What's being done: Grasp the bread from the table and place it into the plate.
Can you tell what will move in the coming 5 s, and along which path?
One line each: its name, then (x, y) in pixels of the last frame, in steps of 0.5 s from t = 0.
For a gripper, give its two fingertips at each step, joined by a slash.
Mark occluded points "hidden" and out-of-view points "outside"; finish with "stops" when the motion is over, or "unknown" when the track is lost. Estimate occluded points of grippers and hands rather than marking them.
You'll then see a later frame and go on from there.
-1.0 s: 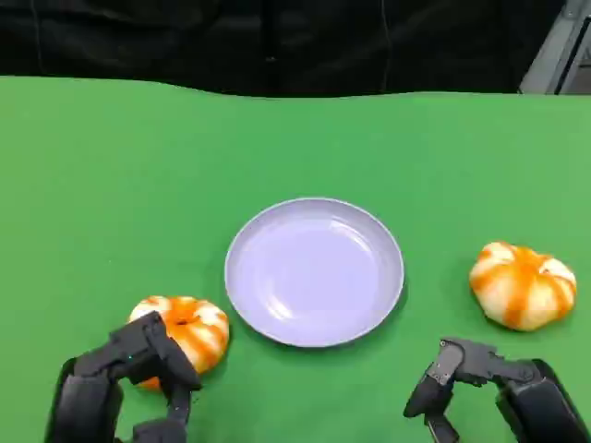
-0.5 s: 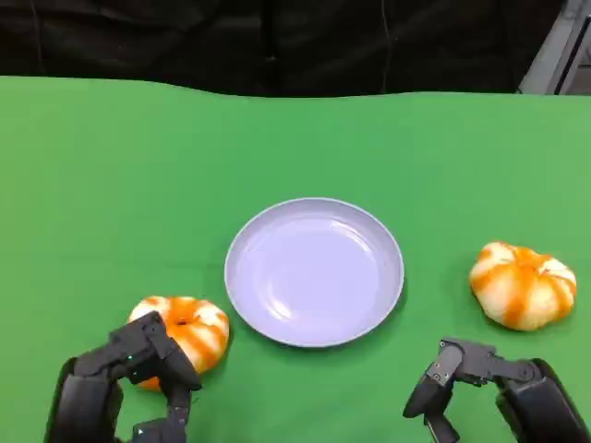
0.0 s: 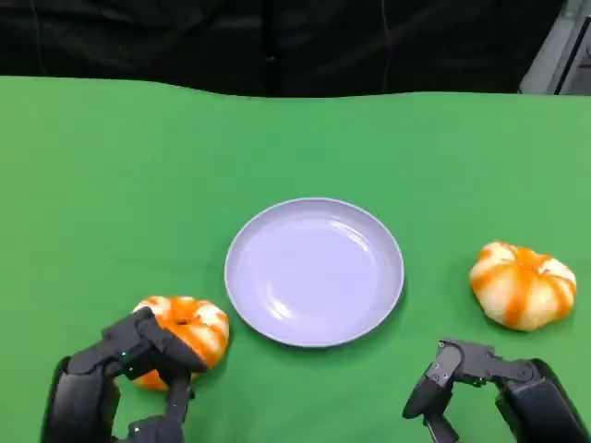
orange striped bread roll: (177, 342) (177, 342) (177, 342) (177, 342) (176, 342) (175, 329) (170, 306) (189, 289) (238, 269) (273, 278) (272, 296)
left gripper: (182, 367)/(205, 368) (220, 382)/(206, 293) (221, 402)/(196, 271) (197, 403)/(206, 287) (185, 396)/(205, 307) (183, 371)/(203, 319) (177, 353)/(195, 311) (190, 341)/(212, 297) (233, 321)/(261, 269) (265, 325)/(304, 223) (264, 333)/(288, 214)
right gripper: (428, 415)/(404, 415) (426, 416)/(404, 416) (425, 417)/(402, 417) (424, 417)/(402, 417) (423, 417)/(401, 417) (422, 417)/(400, 416) (422, 416)/(400, 415) (421, 417)/(398, 416) (417, 419)/(395, 418) stops

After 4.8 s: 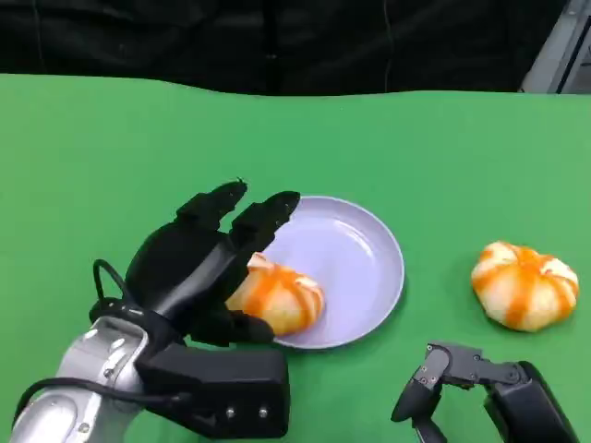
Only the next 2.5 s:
left gripper: (272, 335)/(298, 196) (252, 330)/(272, 241) (222, 336)/(245, 305) (183, 358)/(213, 355) (180, 367)/(208, 370) (183, 369)/(209, 376)
right gripper: (416, 420)/(393, 419) (417, 421)/(394, 421) (420, 419)/(398, 418) (424, 420)/(402, 419) (427, 420)/(406, 420) (429, 421)/(408, 420)

